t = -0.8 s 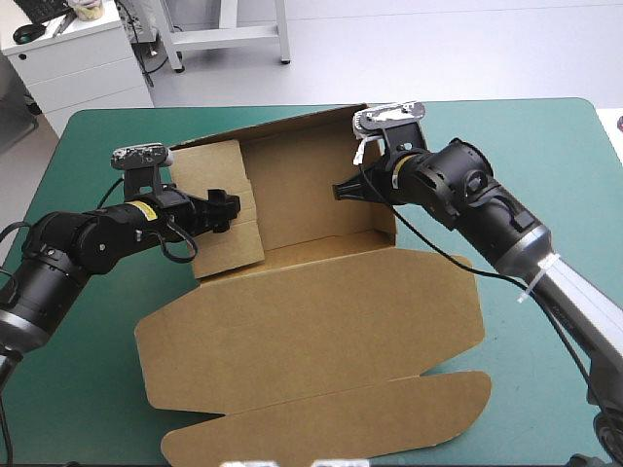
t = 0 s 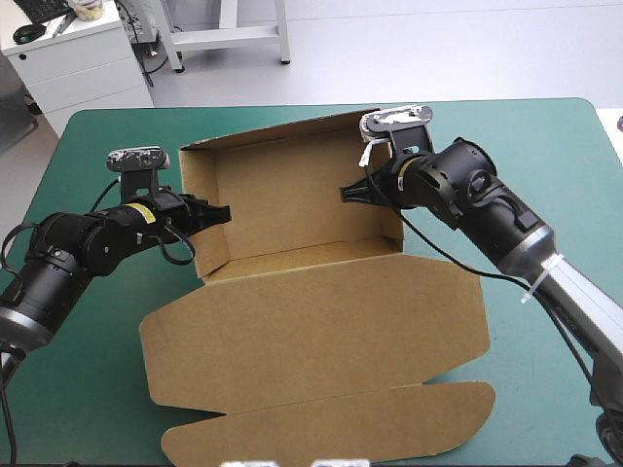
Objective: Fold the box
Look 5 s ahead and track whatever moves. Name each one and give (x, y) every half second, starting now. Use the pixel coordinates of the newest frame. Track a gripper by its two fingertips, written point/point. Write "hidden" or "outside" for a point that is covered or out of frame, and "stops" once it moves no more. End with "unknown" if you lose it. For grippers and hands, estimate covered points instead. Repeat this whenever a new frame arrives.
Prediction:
brown cardboard box: (314, 297) (317, 311) (323, 328) (324, 329) (325, 329) (326, 330) (326, 330) (326, 330) (326, 330) (323, 331) (355, 319)
left gripper: (209, 216)/(205, 221) (221, 225)/(217, 227) (240, 236)/(234, 237) (243, 218)/(233, 219) (247, 199)/(233, 200) (244, 186)/(226, 185) (220, 195)/(198, 183) (163, 293)/(145, 250) (142, 398)/(127, 343) (125, 434)/(109, 368) (121, 433)/(104, 367)
right gripper: (383, 203)/(388, 201) (393, 218)/(399, 217) (397, 234)/(404, 234) (385, 222)/(409, 221) (374, 210)/(415, 207) (366, 196)/(416, 192) (370, 185)/(410, 174) (376, 218)/(428, 212) (369, 243)/(419, 238) (385, 246)/(405, 243) (405, 223)/(413, 221)

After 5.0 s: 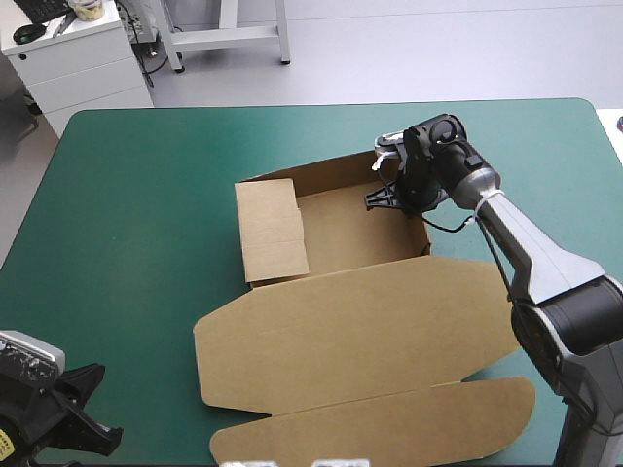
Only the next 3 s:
brown cardboard box: (357, 318) (455, 280) (481, 277) (505, 275) (510, 274) stops
left gripper: (121, 433)/(104, 367) (121, 433)/(104, 367) (122, 433)/(105, 367) (122, 433)/(106, 367) (124, 438)/(107, 368) (126, 445)/(107, 369) (128, 451)/(108, 371)
right gripper: (407, 221)/(414, 219) (535, 197)/(541, 197) (563, 201)/(579, 203) (588, 205)/(615, 210) (569, 262)/(599, 246) (537, 332)/(568, 290) (506, 401)/(538, 334)

